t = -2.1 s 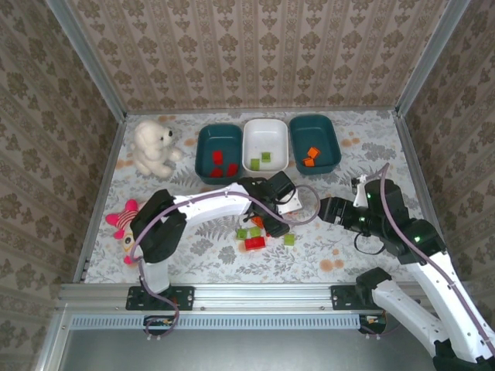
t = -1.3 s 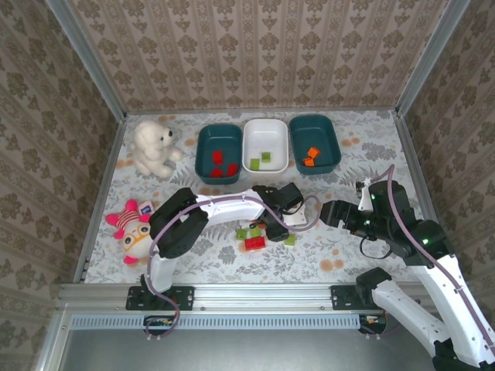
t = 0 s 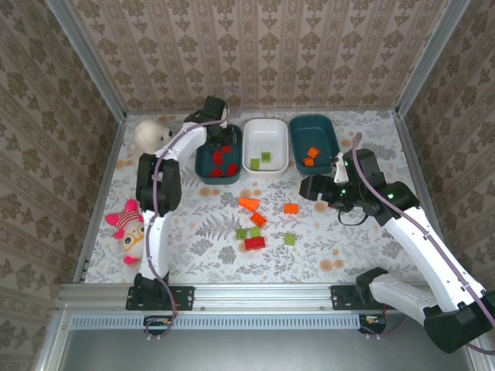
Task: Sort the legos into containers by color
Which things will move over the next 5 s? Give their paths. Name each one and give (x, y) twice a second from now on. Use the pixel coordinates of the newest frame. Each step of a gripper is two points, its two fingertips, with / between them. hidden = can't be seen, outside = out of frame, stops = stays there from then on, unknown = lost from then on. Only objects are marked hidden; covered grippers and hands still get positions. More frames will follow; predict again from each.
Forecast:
small red lego brick: (226, 148) (235, 154) stops
sloped orange lego brick: (249, 204) (249, 204) (249, 204) (249, 204) (249, 204) (251, 205) (302, 155) (319, 149) (324, 156) (324, 156) hidden
robot's left gripper: (226, 141)/(231, 141) (230, 148)/(239, 146) (218, 138)/(233, 135) (187, 189)/(206, 183) (168, 217)/(186, 208) (170, 219)/(188, 209) (206, 202)/(224, 198) (223, 183)/(242, 181) (220, 182)/(239, 181) (216, 188)/(236, 188) (223, 211)/(240, 216)
robot's right gripper: (301, 190)/(321, 197) (298, 189)/(319, 196) (281, 192)/(302, 191) (243, 200)/(262, 191) (237, 205)/(248, 196) (245, 201)/(248, 198) (295, 137)/(300, 136) (319, 142)/(324, 142) (319, 145)/(329, 145) (314, 122)/(329, 122) (294, 167)/(310, 166)

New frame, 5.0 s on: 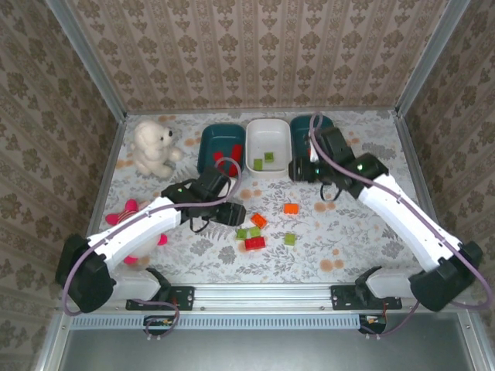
green lego brick: (289, 240) hidden (289, 240) hidden hidden hidden hidden hidden hidden (273, 148) (273, 148)
robot's left gripper: (223, 212)/(241, 216) (273, 224)/(287, 238) (282, 233)/(298, 245) (283, 239)/(291, 244) (278, 214)/(285, 216) (262, 142)/(269, 141) (266, 146)/(273, 145) (264, 146)/(276, 144) (225, 139)/(238, 134) (182, 218)/(197, 210) (178, 226)/(192, 219)
robot's right gripper: (294, 169)/(310, 168) (315, 207)/(332, 210) (336, 210)/(355, 214) (336, 209)/(355, 212) (335, 207)/(354, 210) (322, 195)/(342, 198) (325, 191)/(345, 195) (319, 187)/(339, 192) (281, 199)/(300, 196) (253, 237)/(278, 227) (247, 225)/(269, 218)

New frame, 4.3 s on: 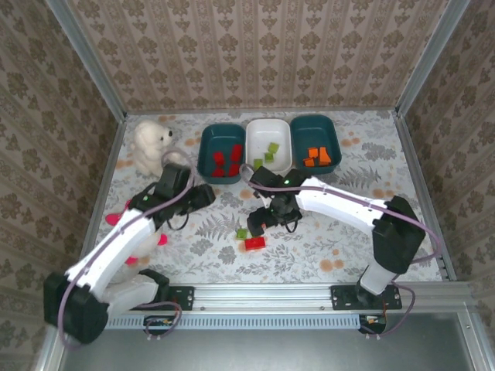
orange lego brick: (258, 220) (259, 220) (260, 220) (270, 202) (287, 172) (304, 141) (305, 138) (303, 141) stops
robot's left gripper: (196, 200)/(210, 194) (178, 226)/(192, 218) (179, 227)/(193, 219) (182, 226)/(196, 219) (201, 218)/(216, 214) (226, 202)/(241, 201) (239, 210)/(255, 214) (250, 234)/(262, 243) (248, 237)/(260, 249) (250, 238)/(261, 250) (250, 241)/(261, 254)
robot's right gripper: (257, 231)/(284, 221) (250, 230)/(273, 223) (250, 222)/(267, 214) (255, 219)/(265, 215) (272, 180)/(280, 178) (306, 130)/(313, 132) (299, 138)/(309, 140) (299, 119)/(317, 124) (314, 154)/(335, 161) (323, 161)/(344, 170) (323, 162)/(344, 171)

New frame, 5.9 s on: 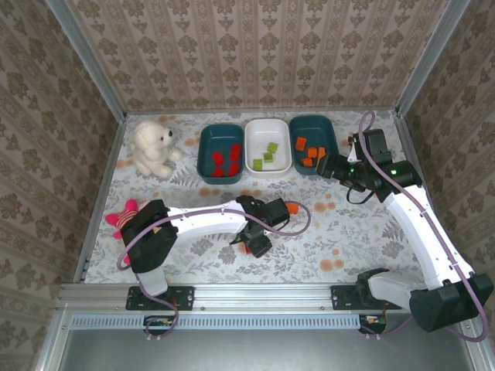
long red lego brick: (254, 243) hidden hidden hidden (221, 137) (226, 143) (229, 146) stops
robot's left gripper: (249, 237)/(259, 249) (248, 242)/(256, 254) (251, 247)/(255, 253) (232, 177)/(239, 180) (217, 138)/(223, 137) (225, 144)/(231, 142) (221, 140)/(233, 136) (217, 161)/(232, 158) (207, 197)/(223, 195) (211, 200)/(226, 197) (225, 200)/(241, 198)
robot's right gripper: (322, 168)/(343, 176) (319, 182)/(338, 192) (313, 194)/(329, 206) (310, 179)/(325, 191) (265, 180)/(282, 188) (262, 181)/(280, 189) (249, 201)/(268, 200) (274, 205)/(301, 201) (281, 209)/(303, 210) (287, 207)/(299, 208) (306, 132)/(317, 136)

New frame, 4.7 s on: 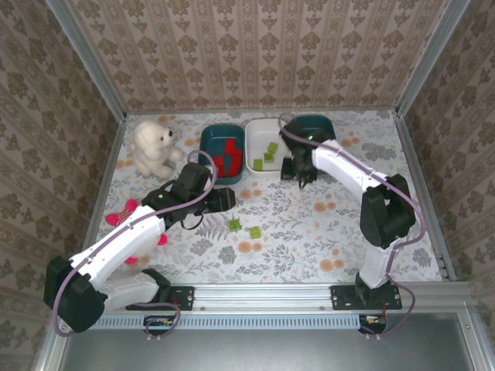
green lego brick: (254, 233) (254, 233) (254, 233) (254, 233) (254, 233) hidden hidden hidden hidden hidden (278, 162)
robot's left gripper: (217, 201)/(232, 199) (226, 196)/(242, 195) (218, 204)/(236, 204) (208, 208)/(227, 207) (178, 230)/(197, 223) (175, 240)/(194, 233) (175, 241)/(194, 234) (188, 228)/(206, 221) (193, 221)/(211, 214) (191, 219)/(208, 211) (189, 217)/(207, 210)
robot's right gripper: (289, 179)/(301, 181) (307, 130)/(317, 134) (310, 132)/(323, 139) (295, 128)/(312, 134) (254, 225)/(276, 218) (252, 241)/(271, 235) (252, 234)/(260, 232) (262, 166)/(270, 166) (271, 156)/(278, 156) (274, 157)/(283, 158) (265, 156)/(281, 156)

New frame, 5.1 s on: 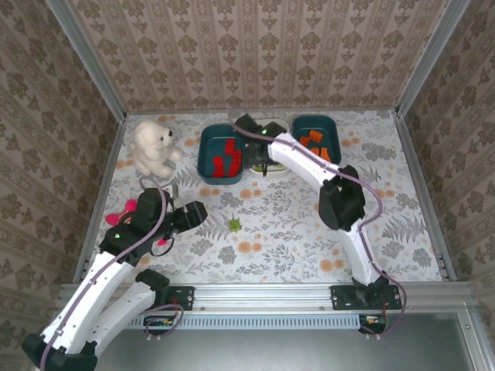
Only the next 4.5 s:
green lego brick: (234, 225) (234, 225) (234, 225) hidden hidden (257, 149) stops
green lego brick: hidden (269, 157) (269, 157) hidden hidden (270, 169) stops
robot's left gripper: (185, 217)/(203, 210) (169, 229)/(189, 222) (170, 230)/(190, 223) (190, 220)/(209, 214) (210, 182)/(228, 176) (212, 161)/(230, 155) (202, 169)/(221, 162) (168, 210)/(194, 199) (143, 199)/(171, 195) (147, 177)/(173, 175)
robot's right gripper: (253, 162)/(270, 160) (222, 227)/(244, 218) (233, 227)/(242, 224) (249, 169)/(257, 168) (258, 147)/(264, 149) (253, 148)/(263, 152) (259, 142)/(275, 145) (316, 175)/(347, 182) (349, 185)/(377, 192) (340, 170)/(367, 174)

